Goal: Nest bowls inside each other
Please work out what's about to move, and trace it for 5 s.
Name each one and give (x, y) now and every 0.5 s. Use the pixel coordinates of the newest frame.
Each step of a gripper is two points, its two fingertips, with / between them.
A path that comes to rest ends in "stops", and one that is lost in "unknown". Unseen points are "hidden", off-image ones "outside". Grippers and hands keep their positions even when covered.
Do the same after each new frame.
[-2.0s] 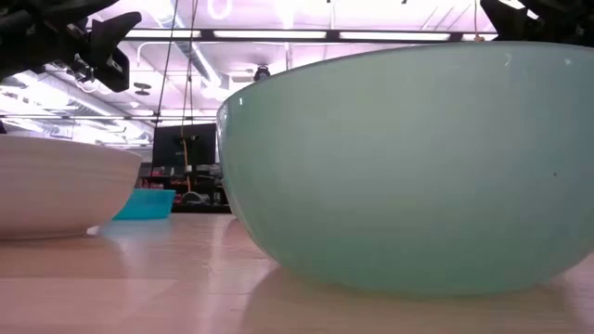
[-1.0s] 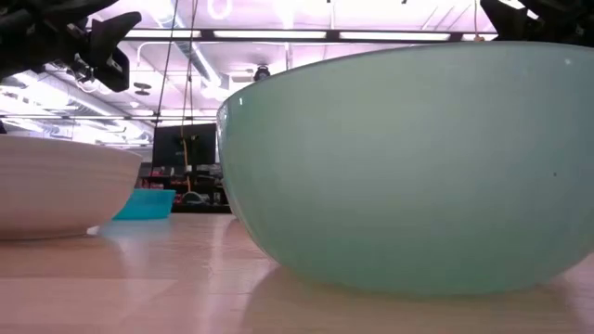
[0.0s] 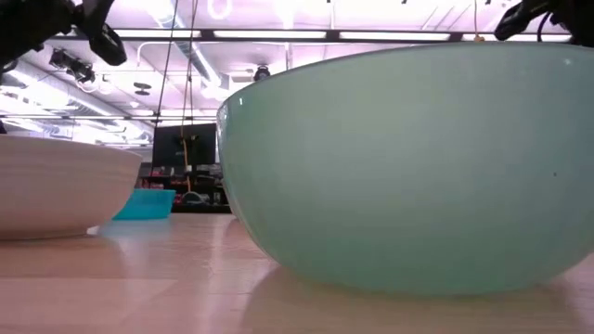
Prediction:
beige bowl: hidden hidden hidden hidden hidden hidden hidden hidden hidden (369, 6) (388, 85)
left gripper: (121, 0)/(100, 0) (131, 0)/(111, 0) (155, 19)/(145, 13) (175, 46)/(177, 33) (186, 46)/(192, 34) (191, 46)/(199, 35) (191, 46)/(199, 35) (191, 46)/(199, 35) (191, 46)/(199, 35) (191, 48)/(196, 35) (190, 47)/(194, 30)
right gripper: outside outside outside (383, 42)/(388, 28) (325, 78)/(340, 73) (302, 138)/(322, 138) (308, 178)/(325, 178) (314, 176)/(327, 176) (320, 153)/(327, 153) (357, 49)/(364, 44) (385, 106)/(394, 103)

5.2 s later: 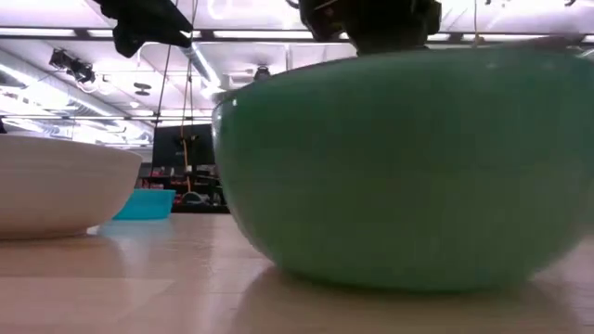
green glass bowl: (407, 167) (397, 161) (388, 154) (382, 150) stops
beige bowl: (401, 137) (392, 129) (384, 121) (379, 116) stops
white ribbed bowl: (45, 186) (45, 186) (45, 186) (47, 185) (52, 183) (87, 186) hidden hidden hidden hidden hidden
left gripper: (190, 45)/(193, 28) (143, 99)/(140, 91) (95, 152)/(87, 153) (70, 186)/(58, 193) (78, 192)/(64, 198) (93, 199)/(79, 204) outside outside outside outside outside

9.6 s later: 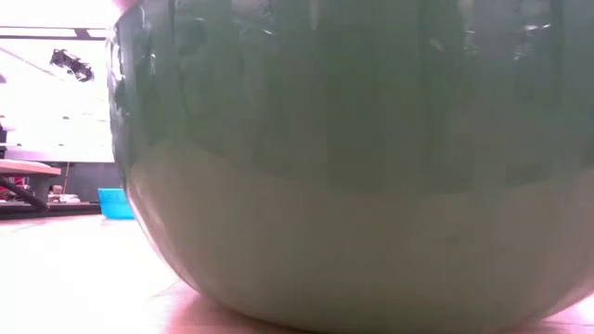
green glass bowl: (375, 152) (369, 153) (363, 153) stops

